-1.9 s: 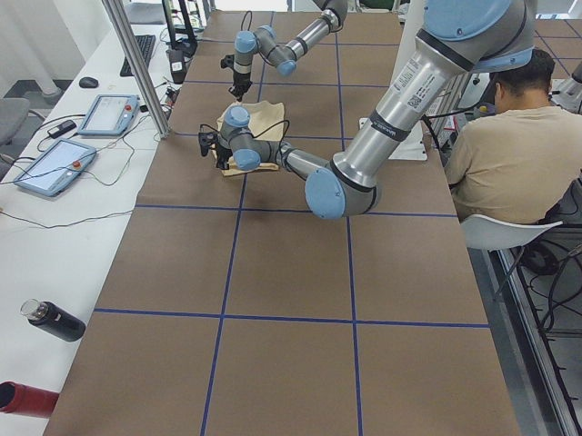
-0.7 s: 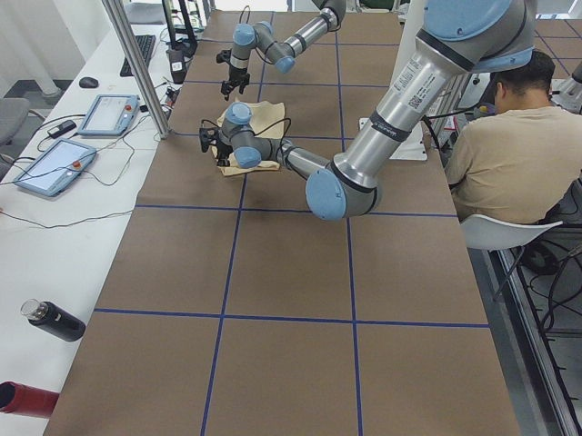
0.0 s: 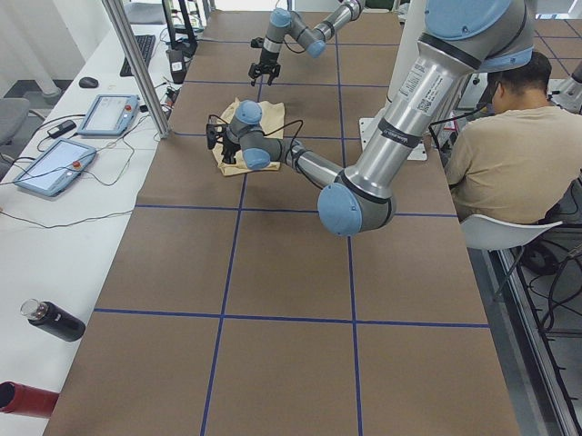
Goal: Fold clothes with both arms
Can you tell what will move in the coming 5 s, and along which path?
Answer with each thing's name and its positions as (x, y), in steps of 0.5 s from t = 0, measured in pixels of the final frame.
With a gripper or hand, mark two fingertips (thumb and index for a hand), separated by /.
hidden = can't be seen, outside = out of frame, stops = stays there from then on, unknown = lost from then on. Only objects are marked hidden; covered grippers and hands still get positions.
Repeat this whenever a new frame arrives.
pale yellow shirt: (251, 137) (251, 137) (251, 137) (251, 137) (251, 137) (251, 137) (263, 133) (278, 128) (291, 124) (300, 124) (307, 124)
robot's left gripper: (225, 162)/(224, 155) (225, 160)/(224, 153) (226, 162)/(225, 155) (226, 163)/(225, 156) (226, 163)/(226, 157) (226, 163)/(226, 157) (226, 163)/(225, 157) (226, 160)/(225, 154) (230, 146)/(229, 140) (246, 129)/(245, 122) (273, 141)/(272, 131)
robot's right gripper: (254, 86)/(269, 85) (264, 98)/(279, 98) (270, 103)/(284, 104) (271, 103)/(285, 103) (273, 104)/(286, 104) (275, 105)/(285, 105) (281, 103)/(281, 103) (302, 95)/(302, 95) (346, 96)/(347, 96) (363, 101)/(370, 96) (329, 87)/(344, 82)

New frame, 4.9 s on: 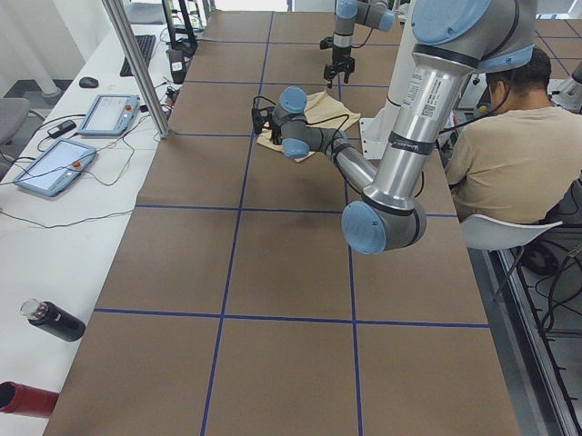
pale yellow shirt: (307, 124) (307, 124) (307, 124) (307, 124) (307, 124) (307, 124) (307, 124) (307, 124) (298, 133) (288, 143) (280, 149)
robot's left gripper: (270, 137)/(269, 129) (289, 155)/(287, 145) (297, 160)/(295, 150) (297, 161)/(295, 152) (297, 162)/(295, 154) (297, 162)/(296, 155) (297, 162)/(296, 156) (296, 159)/(296, 158) (270, 159)/(270, 159) (232, 154)/(232, 154) (216, 150)/(216, 146)
robot's right gripper: (335, 90)/(350, 84) (299, 75)/(315, 73) (290, 77)/(306, 75) (289, 78)/(305, 76) (289, 79)/(305, 77) (289, 80)/(304, 77) (289, 80)/(304, 78) (288, 81)/(304, 78) (288, 81)/(304, 78) (288, 83)/(303, 80) (288, 92)/(303, 90)

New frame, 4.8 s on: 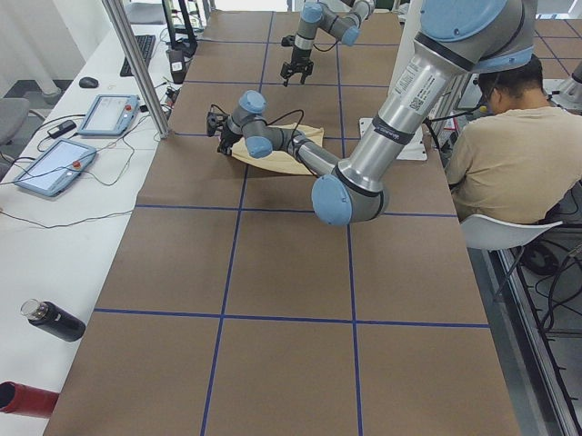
robot's left gripper: (219, 151)/(219, 151) (219, 150)/(219, 140) (235, 155)/(237, 145) (244, 164)/(247, 154) stops
robot's right gripper: (287, 87)/(302, 85) (293, 100)/(307, 98) (306, 111)/(314, 105) (317, 126)/(313, 114) (319, 134)/(315, 126) (322, 135)/(319, 129) (318, 131)/(318, 131) (321, 124)/(321, 124) (320, 126)/(320, 125) (313, 128)/(313, 119) (306, 127)/(316, 120)

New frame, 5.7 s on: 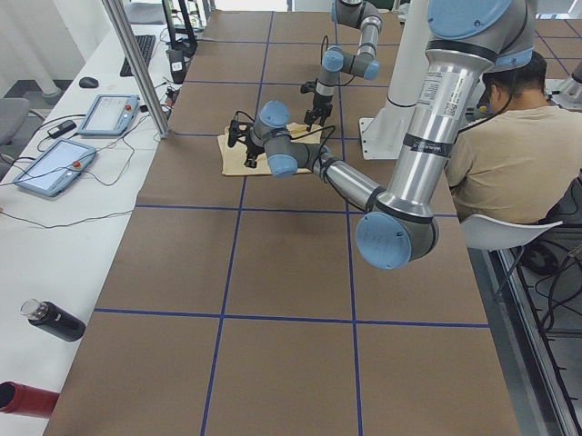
robot's left gripper: (247, 165)/(249, 154) (247, 165)/(249, 154) (247, 164)/(249, 153) (248, 163)/(249, 152) (267, 153)/(264, 141) (310, 155)/(303, 143) (325, 165)/(318, 155) (331, 167)/(323, 157) (331, 168)/(325, 160) (331, 168)/(326, 161) (329, 164)/(329, 164)

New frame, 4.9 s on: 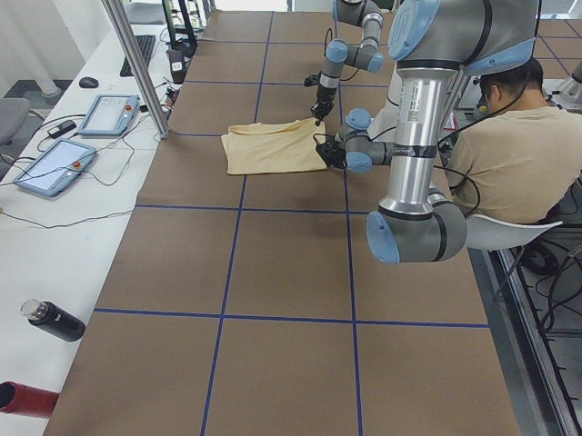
robot's left gripper: (328, 165)/(328, 165) (335, 144)/(335, 144) (334, 120)/(333, 120) (297, 130)/(296, 130) (270, 138)/(270, 138) (241, 159)/(241, 158) (237, 171)/(230, 154) (224, 170)/(225, 148) (194, 205)/(211, 185) (185, 242)/(206, 218) (211, 272)/(227, 244)
robot's right gripper: (318, 125)/(319, 125) (327, 120)/(328, 120) (327, 101)/(328, 101) (295, 103)/(297, 103) (275, 115)/(276, 115) (250, 124)/(255, 122) (226, 111)/(239, 105) (225, 76)/(235, 70) (241, 23)/(245, 16) outside outside

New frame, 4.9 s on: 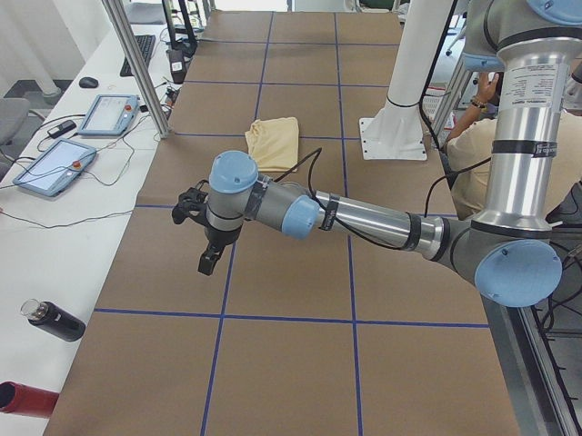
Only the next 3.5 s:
person's left hand: (497, 78)/(489, 71) (503, 79)/(497, 72) (505, 79)/(501, 72) (505, 80)/(503, 72) stops
robot's left gripper: (209, 271)/(225, 243) (217, 267)/(232, 239) (223, 266)/(237, 238) (232, 280)/(246, 251) (250, 299)/(264, 270) (252, 292)/(264, 262) stops
robot's right gripper: outside (282, 2)/outside (288, 12)/(288, 4) (291, 15)/(291, 8) stops

